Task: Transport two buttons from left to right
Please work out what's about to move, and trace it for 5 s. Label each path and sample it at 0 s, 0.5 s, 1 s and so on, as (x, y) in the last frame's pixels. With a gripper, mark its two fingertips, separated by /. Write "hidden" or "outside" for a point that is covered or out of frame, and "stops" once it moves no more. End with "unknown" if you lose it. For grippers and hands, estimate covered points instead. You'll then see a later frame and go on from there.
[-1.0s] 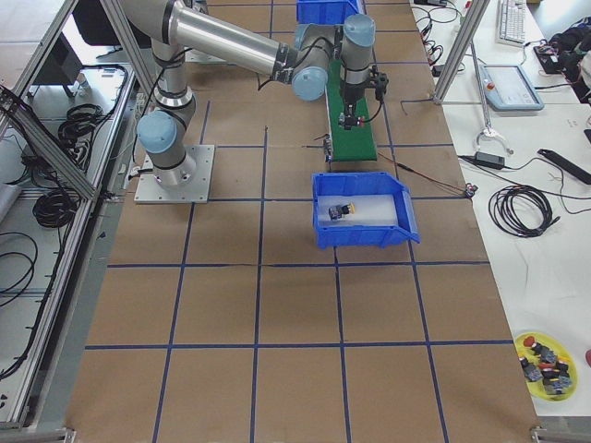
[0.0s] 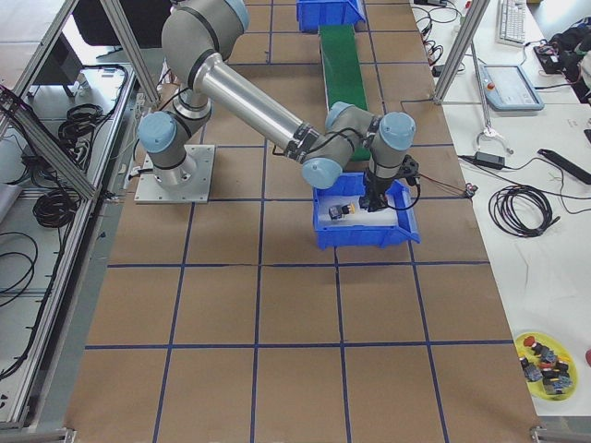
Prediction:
red push button: (371, 203) (371, 212) (371, 215) stops
robot's right gripper: (367, 199)/(371, 210) (365, 210)/(368, 221) (366, 213)/(369, 224) (368, 214)/(371, 224) (370, 201)/(377, 224) (375, 190)/(383, 214) (369, 153)/(375, 177) (345, 94)/(341, 116) (330, 64)/(328, 82) (326, 67)/(324, 84) (326, 67)/(325, 84)

